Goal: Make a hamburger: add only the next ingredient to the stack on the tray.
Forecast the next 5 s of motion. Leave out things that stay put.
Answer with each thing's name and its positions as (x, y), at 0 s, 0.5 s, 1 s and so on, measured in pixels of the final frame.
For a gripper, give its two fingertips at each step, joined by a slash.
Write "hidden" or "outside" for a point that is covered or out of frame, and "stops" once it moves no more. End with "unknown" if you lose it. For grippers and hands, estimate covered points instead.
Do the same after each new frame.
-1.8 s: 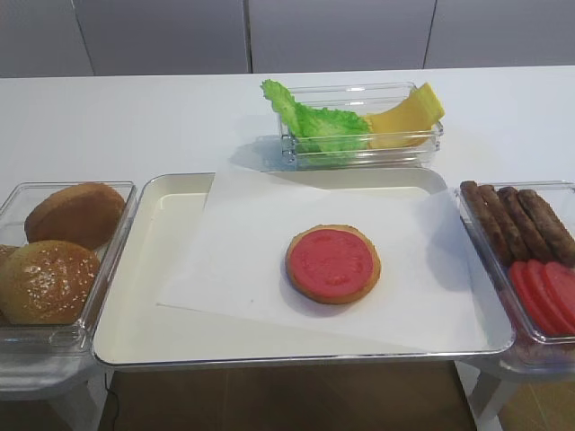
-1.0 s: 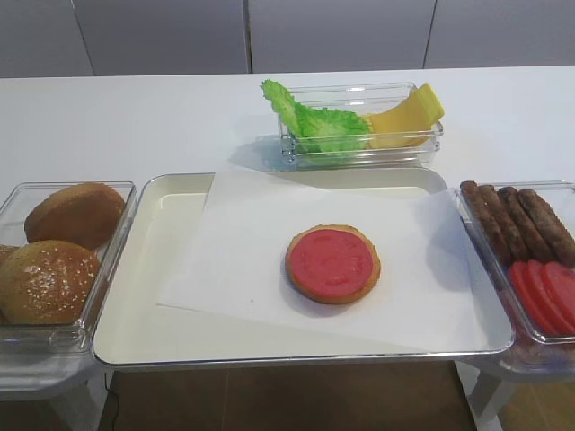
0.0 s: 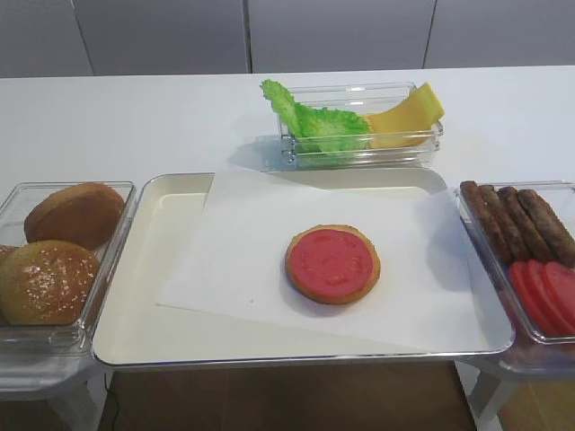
robot's right gripper: outside outside (548, 127)/outside (480, 149)/(533, 141) (450, 195)/(491, 183) (452, 206)/(491, 193) (461, 206)/(483, 198) (471, 202)/(475, 200) (471, 181)/(474, 181) (449, 202)/(489, 188) (458, 205)/(481, 197)

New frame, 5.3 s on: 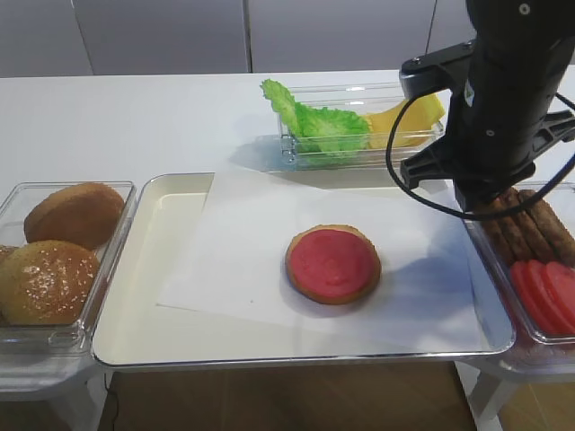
brown meat patty: (489, 225) (488, 219) (488, 208) (497, 177) (486, 137) (428, 154) (380, 187) (358, 211) (359, 215) (358, 217) (358, 221)
robot's right gripper: (465, 203)/(479, 198) (467, 202)/(480, 198) (477, 173)/(490, 170) (495, 140)/(508, 138) (482, 99)/(495, 97) (438, 105)/(451, 104) (357, 160)/(368, 157) (343, 186)/(354, 182) (348, 186)/(358, 181) (344, 189)/(354, 185) (333, 196)/(356, 188)

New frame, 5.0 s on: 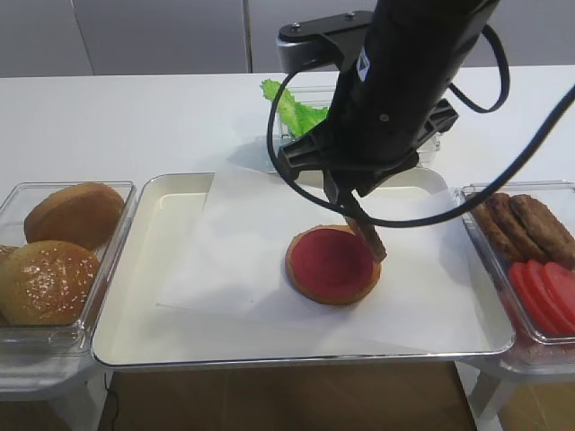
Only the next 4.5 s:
brown meat patty: (358, 220) (355, 229) (317, 257) stops
robot's right gripper: (333, 196)/(355, 187) (327, 204)/(363, 191) (324, 207)/(366, 191) (370, 190)/(412, 177) (478, 148)/(525, 141) outside outside outside stops

